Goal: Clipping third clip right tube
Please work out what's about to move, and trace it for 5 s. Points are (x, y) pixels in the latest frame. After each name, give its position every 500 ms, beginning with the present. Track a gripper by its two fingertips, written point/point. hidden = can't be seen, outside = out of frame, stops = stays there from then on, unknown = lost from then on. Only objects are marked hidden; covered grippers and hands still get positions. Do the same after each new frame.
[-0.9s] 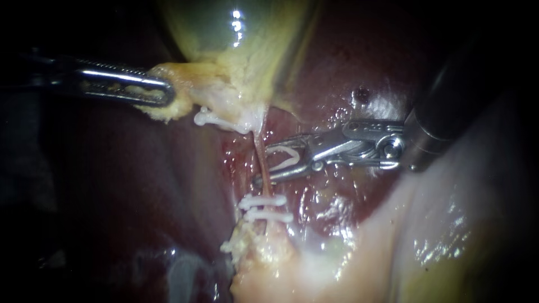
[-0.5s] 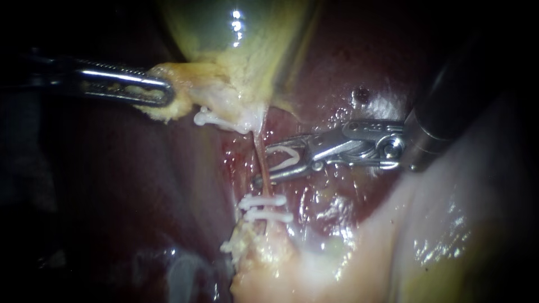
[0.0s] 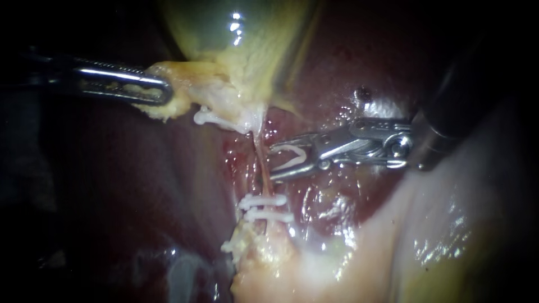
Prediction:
white surgical clip: (286, 158) (313, 154) (306, 155) (291, 151) (272, 148) (256, 151) (249, 153) (246, 151) (245, 149) stops
right gripper: (268, 149)/(260, 179) (290, 141)/(285, 179) (281, 143)/(276, 180) (266, 139)/(259, 177) (248, 136)/(240, 170) (232, 139)/(225, 173) (221, 142)/(218, 176) (216, 139)/(215, 173) (214, 138)/(213, 170) (211, 145)/(210, 164) (211, 147)/(211, 157)

